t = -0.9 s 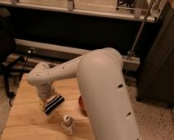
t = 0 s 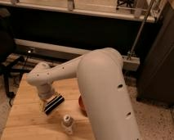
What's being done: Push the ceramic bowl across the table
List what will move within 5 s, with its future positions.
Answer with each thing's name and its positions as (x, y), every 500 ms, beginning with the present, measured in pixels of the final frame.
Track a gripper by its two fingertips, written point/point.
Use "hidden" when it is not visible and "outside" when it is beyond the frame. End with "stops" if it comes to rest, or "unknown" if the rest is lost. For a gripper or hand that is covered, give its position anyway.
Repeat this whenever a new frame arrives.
red ceramic bowl: (89, 102) (89, 102) (89, 102) (89, 102) (89, 102) (89, 102) (88, 102) (87, 102) (86, 103) (80, 105) (75, 109)
black box with white stripes: (53, 104) (53, 104) (53, 104) (53, 104) (53, 104) (53, 104) (53, 104) (53, 104) (53, 104) (51, 105) (49, 106)
robot's right gripper: (43, 111)/(57, 96) (43, 111)/(57, 96) (43, 111)/(57, 96) (54, 105)/(70, 93) (77, 100)/(90, 95) (104, 112)/(107, 111) (105, 108)/(107, 108) (108, 105)/(109, 105) (100, 100)/(101, 100) (81, 95)/(82, 95) (62, 101)/(63, 100)

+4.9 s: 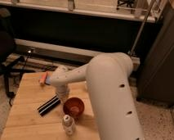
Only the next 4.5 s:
red ceramic bowl: (74, 108) (80, 113) (84, 119) (84, 126) (79, 127) (69, 129) (66, 130) (65, 131) (56, 136) (47, 138)
white plastic bottle: (69, 125) (69, 125) (68, 125) (66, 126) (58, 127) (42, 122) (32, 125) (31, 125) (31, 124) (30, 124)
robot's right gripper: (63, 100)/(64, 100) (70, 99)/(70, 99) (88, 105)/(89, 104) (101, 123)/(102, 122) (96, 133)/(97, 133) (83, 122)/(85, 122) (70, 115)/(71, 115) (84, 121)/(85, 121) (75, 136)/(76, 135) outside

